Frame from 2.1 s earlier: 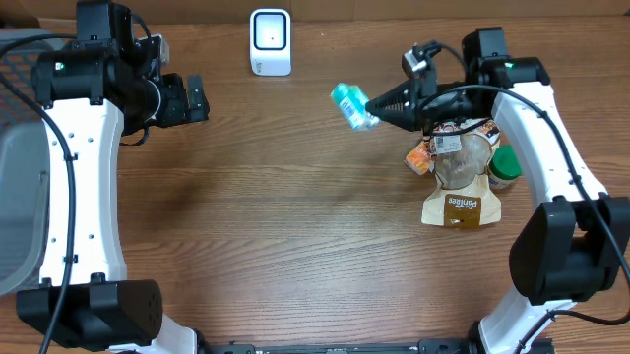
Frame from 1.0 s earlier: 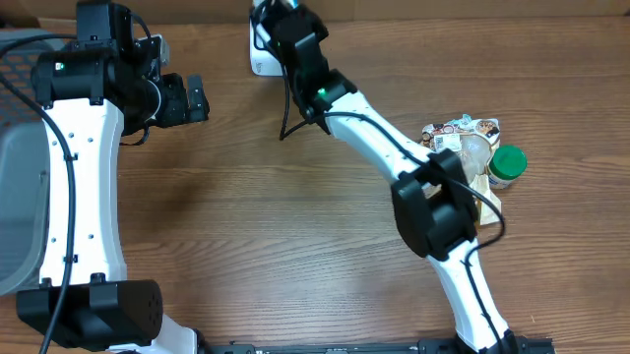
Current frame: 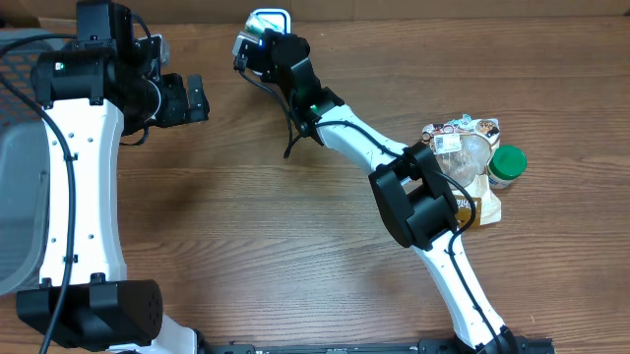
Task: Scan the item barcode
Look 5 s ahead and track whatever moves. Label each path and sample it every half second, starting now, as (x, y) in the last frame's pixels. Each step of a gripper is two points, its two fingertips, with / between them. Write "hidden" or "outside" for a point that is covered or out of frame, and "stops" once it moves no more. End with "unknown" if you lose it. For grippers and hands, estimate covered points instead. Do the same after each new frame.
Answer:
teal tissue packet: (263, 26) (301, 56) (339, 86) (389, 137) (410, 183) (411, 190) stops
robot's right gripper: (268, 31)/(268, 31) (271, 23)/(271, 23) (306, 29)/(306, 29) (402, 131)/(402, 131) (423, 160)/(436, 160) (422, 151)/(446, 153) (448, 160)/(502, 165) (478, 208)/(542, 209) (484, 190)/(549, 193) (482, 174)/(545, 173) (450, 190)/(503, 184)

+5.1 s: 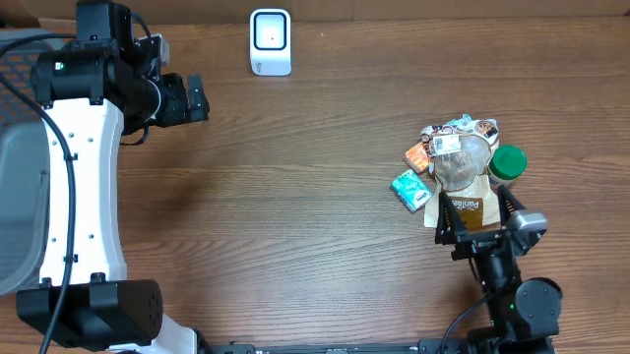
robot's left gripper: (155, 119)/(207, 107) (155, 119)/(207, 107) (155, 119)/(207, 107) (155, 119)/(207, 107) (169, 114)/(224, 107) (151, 104)/(214, 100) (149, 104)/(212, 106) (152, 174)/(212, 180) (163, 196)/(220, 204) (171, 203)/(225, 212) (171, 203)/(225, 212)
robot's right gripper: (445, 195)/(497, 187) (435, 203)/(484, 196) stops

